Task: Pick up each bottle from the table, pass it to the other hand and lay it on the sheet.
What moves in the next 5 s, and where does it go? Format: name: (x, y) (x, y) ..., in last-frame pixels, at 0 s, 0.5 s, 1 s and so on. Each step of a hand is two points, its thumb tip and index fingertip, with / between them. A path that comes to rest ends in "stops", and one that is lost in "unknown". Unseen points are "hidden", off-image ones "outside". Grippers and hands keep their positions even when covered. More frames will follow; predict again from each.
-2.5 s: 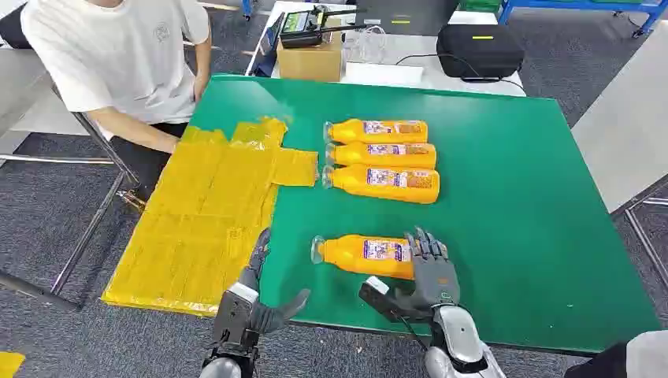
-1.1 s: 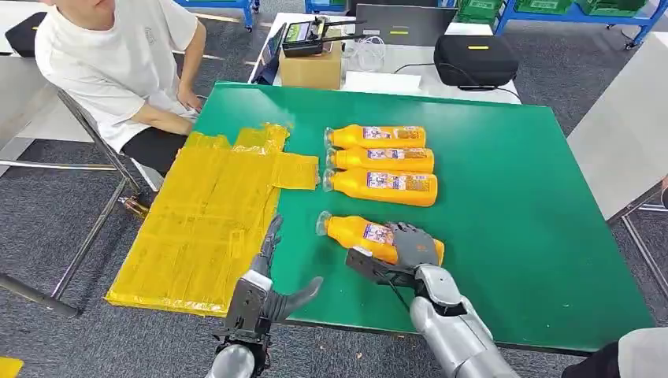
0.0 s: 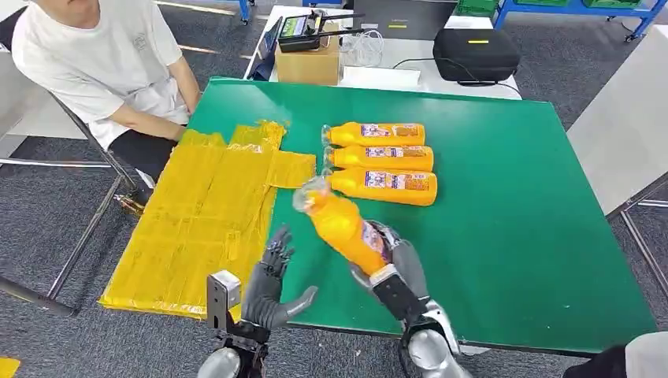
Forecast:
orange detergent bottle: (345, 230) (305, 236) (283, 241) (277, 241) (279, 239) (235, 214) (250, 211) (247, 217) (241, 215) (232, 208) (217, 183)
orange detergent bottle: (382, 185) (381, 185) (381, 185) (381, 185) (382, 185) (383, 185) (383, 185) (385, 186) (388, 201) (389, 237) (390, 266)
left robot hand: (315, 288)/(286, 226) (316, 281)/(288, 223) (313, 274)/(288, 213) (304, 261)/(291, 214) (297, 250)/(285, 212) (262, 220)/(221, 200) (261, 226)/(258, 187) (269, 230)/(264, 194) (263, 225)/(248, 183) (241, 209)/(198, 162) (218, 199)/(149, 146)
right robot hand: (353, 269)/(367, 222) (324, 272)/(328, 222) (312, 277)/(305, 224) (297, 289)/(293, 221) (288, 298)/(301, 217) (307, 323)/(296, 227) (316, 334)/(297, 232) (328, 338)/(302, 238) (337, 331)/(322, 236) (336, 323)/(344, 243) (347, 315)/(371, 252)
human hand (seated person) on the left: (192, 132)/(196, 141) (192, 131)/(196, 140) (192, 131)/(196, 140) (192, 131)/(196, 140) (192, 131)/(196, 140) (193, 129)/(197, 139) (187, 84)/(191, 95) (251, 103)/(267, 103) (318, 180)/(341, 178) (251, 180)/(258, 189) (194, 160)/(188, 178)
human hand (seated person) on the right: (191, 113)/(197, 119) (191, 113)/(197, 119) (191, 113)/(197, 119) (191, 113)/(197, 119) (191, 113)/(197, 119) (192, 112)/(197, 119) (175, 136)/(173, 146) (172, 147)/(163, 156) stops
human hand holding a white device: outside outside outside outside outside outside (617, 279)/(576, 290) (632, 269)/(581, 281) (655, 267)/(619, 277) outside outside

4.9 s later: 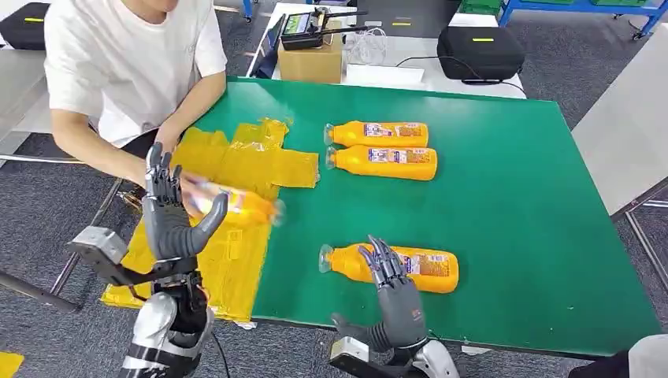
orange detergent bottle: (225, 203) (210, 160) (209, 154) stops
orange detergent bottle: (390, 266) (390, 266) (389, 265) (387, 259) (387, 252) (395, 244) (375, 235) (334, 225) (311, 218) (290, 227) (267, 241)
left robot hand: (224, 195)/(158, 144) (231, 216)/(173, 166) (253, 228)/(206, 181) (266, 229)/(224, 181) (270, 232)/(229, 183) (271, 234)/(230, 186) (283, 254)/(247, 200) (302, 285)/(273, 223) (314, 298)/(293, 234) (316, 286)/(289, 222) (303, 267)/(277, 195)
right robot hand: (334, 316)/(361, 247) (402, 310)/(416, 251) (421, 291)/(434, 241) (417, 276)/(427, 229) (415, 268)/(422, 231) (425, 272)/(430, 234) (398, 274)/(410, 230) (347, 272)/(369, 222) (322, 270)/(347, 217) (308, 279)/(327, 223) (292, 297)/(308, 237)
human hand (seated person) on the left: (196, 180)/(192, 198) (173, 127)/(174, 141) (158, 127)/(157, 148) (155, 128)/(153, 153) stops

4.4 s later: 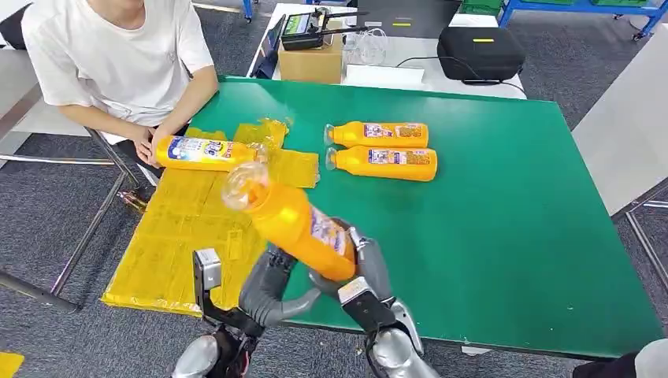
orange detergent bottle: (295, 223) (268, 241) (264, 242) (258, 245) (255, 245) (258, 237) (244, 239) (230, 223) (237, 234) (233, 221) (206, 181)
orange detergent bottle: (383, 162) (383, 162) (383, 162) (383, 162) (383, 162) (385, 164) (386, 201) (378, 270) stops
left robot hand: (318, 290)/(292, 230) (306, 267)/(276, 193) (291, 267)/(281, 200) (287, 269)/(275, 210) (282, 268)/(266, 216) (274, 259)/(253, 210) (268, 254)/(255, 212) (261, 236)/(242, 195) (277, 262)/(267, 203) (254, 222)/(213, 159) (234, 232)/(183, 162)
right robot hand: (312, 275)/(332, 219) (293, 297)/(309, 237) (285, 297)/(304, 239) (280, 297)/(299, 232) (291, 294)/(310, 224) (354, 282)/(371, 219) (376, 282)/(386, 222) (384, 277)/(390, 218) (387, 278)/(399, 218) (351, 303)/(380, 245) (397, 298)/(408, 241)
human hand (seated person) on the left: (155, 129)/(153, 155) (155, 129)/(153, 155) (155, 129)/(153, 155) (185, 95)/(190, 112) (238, 84)/(252, 90) (359, 152)/(383, 145) (360, 193)/(384, 189) (352, 257)/(374, 256) (257, 145)/(271, 142) (189, 198)/(186, 221) (171, 160)/(169, 181)
human hand (seated person) on the right: (163, 142)/(155, 162) (163, 142)/(155, 162) (163, 142)/(155, 162) (163, 141)/(154, 159) (165, 141)/(154, 156) (168, 139)/(158, 154) (169, 139)/(159, 153) (172, 138)/(163, 151) stops
human hand holding a white device: outside outside outside outside outside outside (618, 315)/(564, 329) (642, 309)/(602, 312) outside outside outside

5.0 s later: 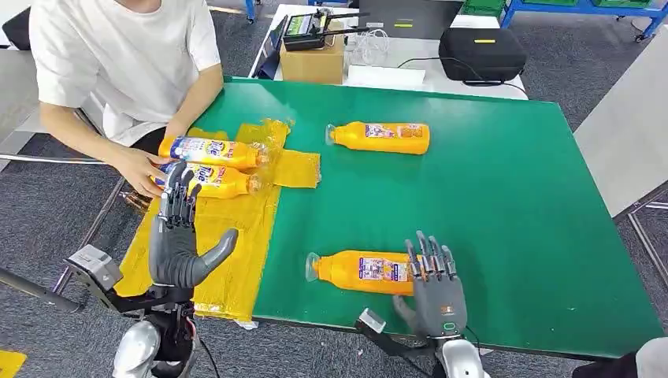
orange detergent bottle: (377, 273) (377, 271) (377, 268) (388, 254) (385, 249) (378, 230) (308, 249) (278, 256) (265, 238) (252, 220) (257, 222)
orange detergent bottle: (379, 137) (379, 137) (378, 138) (378, 139) (377, 138) (378, 137) (378, 137) (378, 137) (379, 138) (381, 139) (374, 214)
left robot hand: (234, 232)/(183, 162) (242, 226)/(199, 163) (250, 224)/(210, 170) (253, 221)/(215, 170) (257, 221)/(218, 169) (323, 305)/(301, 229) (332, 301)/(289, 235) (318, 283)/(289, 205) (302, 257)/(266, 202) (285, 231)/(242, 198) (267, 235)/(261, 198)
right robot hand: (397, 298)/(408, 241) (388, 298)/(400, 242) (388, 287)/(403, 234) (405, 280)/(423, 239) (410, 282)/(421, 243) (371, 274)/(402, 231) (318, 293)/(338, 237) (310, 303)/(312, 240) (314, 292)/(325, 228) (317, 282)/(337, 216) (369, 278)/(397, 205)
human hand (seated person) on the left: (171, 160)/(169, 181) (153, 131)/(156, 152) (158, 134)/(156, 157) (158, 136)/(153, 160) (156, 136)/(151, 160) (153, 134)/(148, 158) (153, 134)/(148, 158) (149, 124)/(148, 145) (255, 129)/(266, 135) (360, 134)/(383, 125) (358, 198)/(384, 198)
human hand (seated person) on the right: (174, 137)/(164, 148) (166, 138)/(153, 144) (169, 139)/(159, 152) (165, 142)/(153, 158) (163, 141)/(151, 158) (161, 140)/(149, 157) (161, 140)/(149, 157) (164, 138)/(153, 151) stops

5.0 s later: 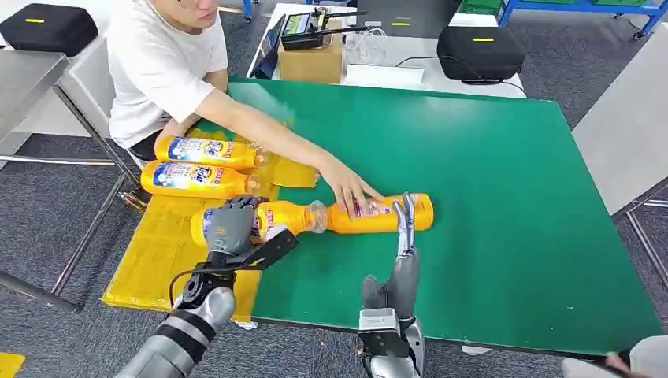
orange detergent bottle: (257, 222) (228, 221) (236, 225) (245, 228) (205, 214) (192, 203) stops
orange detergent bottle: (374, 214) (376, 265) (376, 269) (376, 272) (376, 273) (376, 273) (375, 272) (375, 264) (375, 255) (373, 246) (358, 241)
left robot hand: (267, 235)/(261, 198) (250, 232)/(239, 198) (269, 233)/(250, 181) (287, 234)/(261, 163) (235, 210)/(182, 151) (215, 205)/(146, 147) (217, 207)/(147, 152) (226, 208)/(159, 155) (235, 209)/(171, 156) (249, 217)/(191, 163) (282, 253)/(239, 192)
right robot hand: (369, 278)/(397, 205) (369, 280)/(392, 204) (367, 282)/(392, 205) (365, 284)/(391, 206) (348, 298)/(376, 237) (372, 303)/(384, 244) (383, 299)/(396, 241) (389, 291)/(402, 238) (396, 281)/(407, 235) (397, 273)/(407, 233) (380, 275)/(394, 231)
human hand (seated person) on the left: (358, 198)/(384, 198) (371, 246)/(394, 252) (296, 225)/(310, 236) (222, 203)/(226, 221) (161, 190)/(159, 213) (149, 180)/(145, 203) (152, 157)/(148, 180) (161, 139)/(162, 159) (173, 123)/(177, 138) (181, 110)/(190, 121) (180, 109)/(188, 119)
human hand (seated person) on the right: (167, 139)/(156, 151) (167, 139)/(156, 150) (163, 140)/(150, 151) (159, 142)/(145, 151) (156, 133)/(160, 140) (166, 136)/(181, 138) (154, 118)/(166, 122) (153, 114)/(163, 121) (156, 115)/(165, 125) stops

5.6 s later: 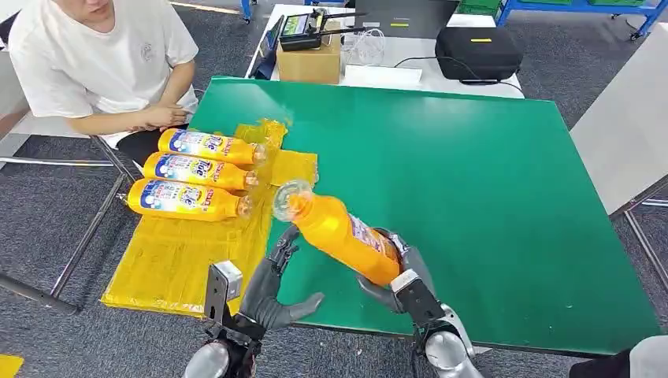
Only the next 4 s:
orange detergent bottle: (340, 235) (302, 255) (295, 256) (282, 242) (261, 234) (238, 246) (239, 248) (245, 247) (249, 245)
left robot hand: (322, 297)/(295, 227) (319, 289)/(294, 214) (321, 277)/(306, 219) (305, 255)/(287, 211) (272, 253)/(263, 207) (258, 260)/(252, 221) (265, 255)/(253, 207) (277, 248)/(256, 185) (287, 242)/(258, 168)
right robot hand: (360, 278)/(377, 230) (322, 299)/(334, 245) (313, 301)/(324, 244) (316, 294)/(336, 232) (347, 287)/(354, 225) (360, 283)/(360, 222) (366, 282)/(369, 220) (373, 281)/(378, 218) (378, 281)/(385, 216)
human hand (seated person) on the left: (177, 107)/(187, 117) (177, 106)/(187, 116) (177, 105)/(187, 116) (178, 105)/(188, 116) (181, 103)/(191, 113) (189, 86)/(198, 96) (184, 84)/(192, 93) (174, 85)/(183, 93) (167, 87)/(175, 94)
human hand (seated person) on the right: (156, 111)/(163, 125) (156, 111)/(163, 125) (156, 111)/(163, 125) (156, 111)/(163, 125) (157, 110)/(165, 124) (163, 108)/(167, 119) (166, 107)/(168, 118) stops

